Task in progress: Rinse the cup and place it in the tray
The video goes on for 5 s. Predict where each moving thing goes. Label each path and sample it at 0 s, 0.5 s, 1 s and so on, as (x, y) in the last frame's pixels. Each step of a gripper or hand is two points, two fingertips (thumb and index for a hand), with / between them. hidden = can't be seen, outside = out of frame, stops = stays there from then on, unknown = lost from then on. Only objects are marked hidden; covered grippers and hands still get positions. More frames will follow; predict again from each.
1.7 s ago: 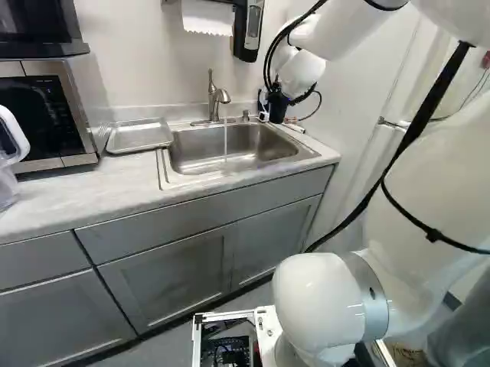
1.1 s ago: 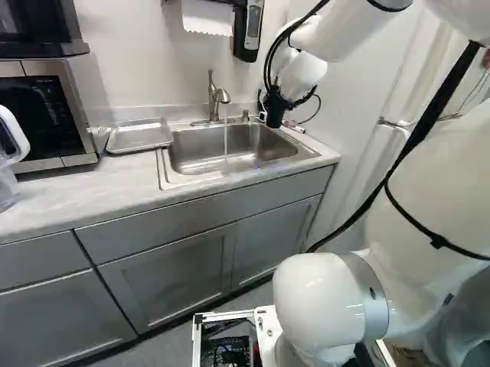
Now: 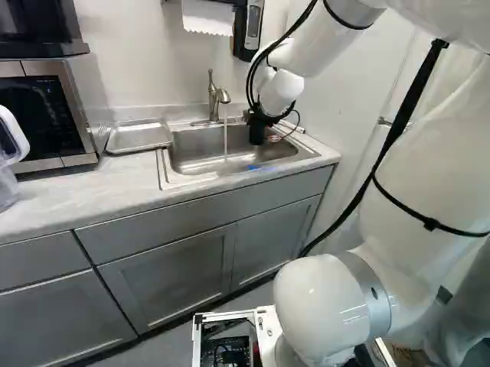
dark navy cup: (257, 128) (249, 130) (244, 134) (240, 138) (236, 138) (231, 137) (227, 137) stops
black robot gripper: (247, 122)/(264, 119) (239, 124)/(256, 121) (234, 128)/(251, 124) (230, 133)/(247, 128) (226, 132)/(243, 128) (221, 132)/(238, 127) (216, 131)/(234, 127) stops
human hand on the left: outside outside outside outside outside outside (488, 208)/(479, 215) (488, 209)/(479, 216) (488, 217)/(481, 226) (487, 234)/(482, 248) (486, 244)/(482, 262)

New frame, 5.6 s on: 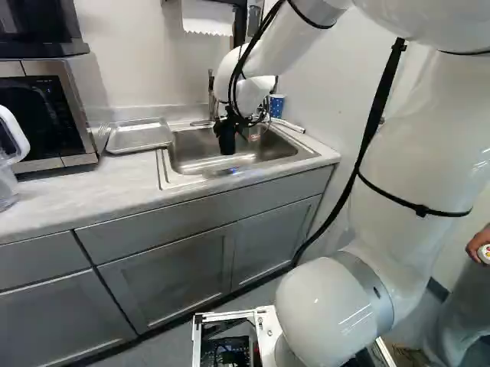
dark navy cup: (227, 137) (227, 137) (227, 137) (227, 137) (227, 137) (227, 137) (221, 138) (211, 138) (198, 135) (190, 126) (188, 121)
black robot gripper: (216, 131)/(234, 127) (216, 131)/(234, 127) (216, 131)/(234, 127) (216, 131)/(234, 127) (216, 131)/(234, 127) (216, 131)/(234, 127) (211, 132)/(228, 128) (200, 134)/(218, 129) (187, 129)/(205, 125) (178, 120)/(197, 116) (176, 114)/(195, 110)
human hand on the left: (485, 245)/(479, 262) (484, 245)/(477, 263) (484, 246)/(476, 264) (483, 246)/(475, 265) (483, 246)/(475, 265) (483, 245)/(476, 265) (482, 245)/(475, 265) (481, 245)/(473, 263) (479, 244)/(472, 261) (477, 242)/(470, 258) (477, 238)/(470, 254)

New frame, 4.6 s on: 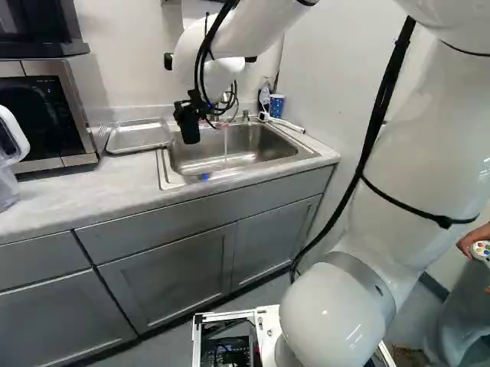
dark navy cup: (188, 125) (188, 120) (188, 114) (187, 107) (186, 104) (185, 102) (184, 102) (183, 102) stops
white game controller: (486, 253) (486, 254) (488, 261) (488, 265) (488, 267) hidden hidden hidden hidden (488, 270) (488, 271)
black robot gripper: (176, 119)/(195, 114) (176, 113)/(195, 109) (175, 106)/(195, 102) (174, 98)/(194, 94) (174, 95)/(194, 91) (174, 91)/(193, 91) (174, 88)/(193, 95) (176, 87)/(192, 97) (178, 86)/(192, 100) (180, 85)/(191, 102) (182, 84)/(189, 104)
human hand on the right: outside (488, 268)/(479, 278) (488, 263)/(475, 272) (488, 263)/(473, 270) (487, 264)/(474, 270) (487, 265)/(476, 270) (486, 265)/(478, 269) (487, 266)/(480, 271) (488, 267)/(482, 273) stops

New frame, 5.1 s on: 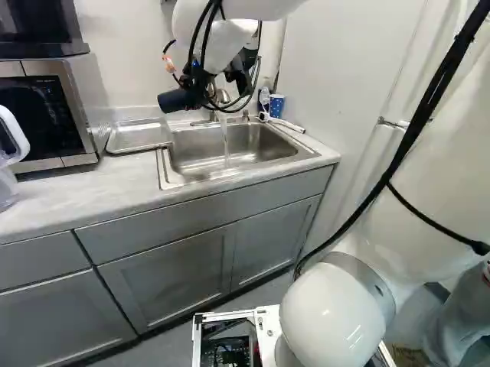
human hand on the right: (488, 268)/(484, 276) (488, 267)/(482, 275) (487, 267)/(480, 273) (488, 266)/(473, 275) stops

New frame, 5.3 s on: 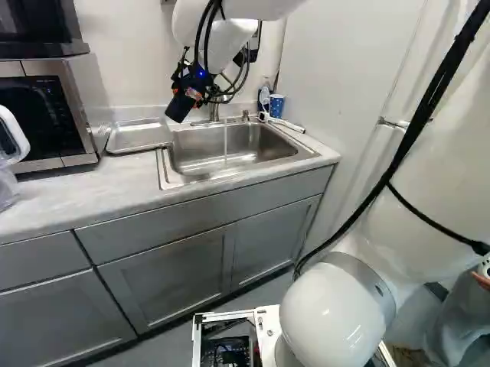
dark navy cup: (183, 102) (185, 102) (185, 102) (186, 102) (181, 102) (171, 101) (161, 100) (150, 99) (152, 108) (154, 118) (155, 121)
white game controller: (488, 268) (488, 268) (488, 268) (488, 268) (488, 261) (487, 257) (486, 254) (485, 251) stops
black robot gripper: (175, 86)/(193, 98) (173, 89)/(194, 94) (173, 91)/(194, 92) (173, 93)/(194, 90) (169, 93)/(189, 89) (159, 93)/(179, 88) (147, 93)/(168, 87) (136, 93)/(157, 86) (139, 103)/(159, 97) (141, 113)/(161, 107) (134, 118)/(166, 106)

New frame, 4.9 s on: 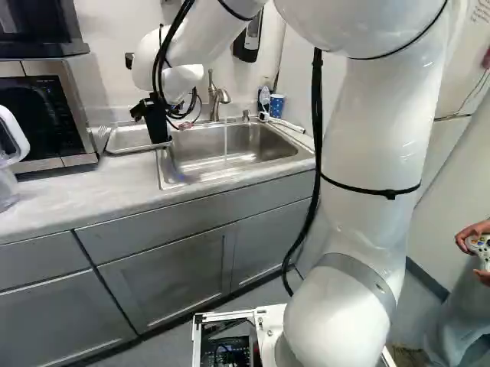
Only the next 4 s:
white game controller: (484, 249) (484, 248) (482, 217) (480, 213) (481, 203) (485, 211) (488, 218) (488, 213) (488, 203)
black robot gripper: (134, 118)/(166, 106) (132, 118)/(167, 106) (130, 107)/(165, 96) (128, 97)/(163, 86) (134, 86)/(168, 76) (149, 82)/(183, 73) (164, 79)/(197, 70) (175, 74)/(207, 67) (176, 70)/(209, 63)
human hand on the left: (475, 237)/(466, 252) (475, 237)/(465, 246) (476, 205)/(462, 216) (475, 201)/(461, 213) (487, 193)/(462, 203) outside outside outside outside
human hand on the right: (488, 261)/(475, 271) (488, 257)/(475, 267) (488, 229)/(475, 239) (488, 226)/(473, 236) (488, 216)/(473, 227) (488, 221)/(476, 231) (488, 227)/(479, 235) stops

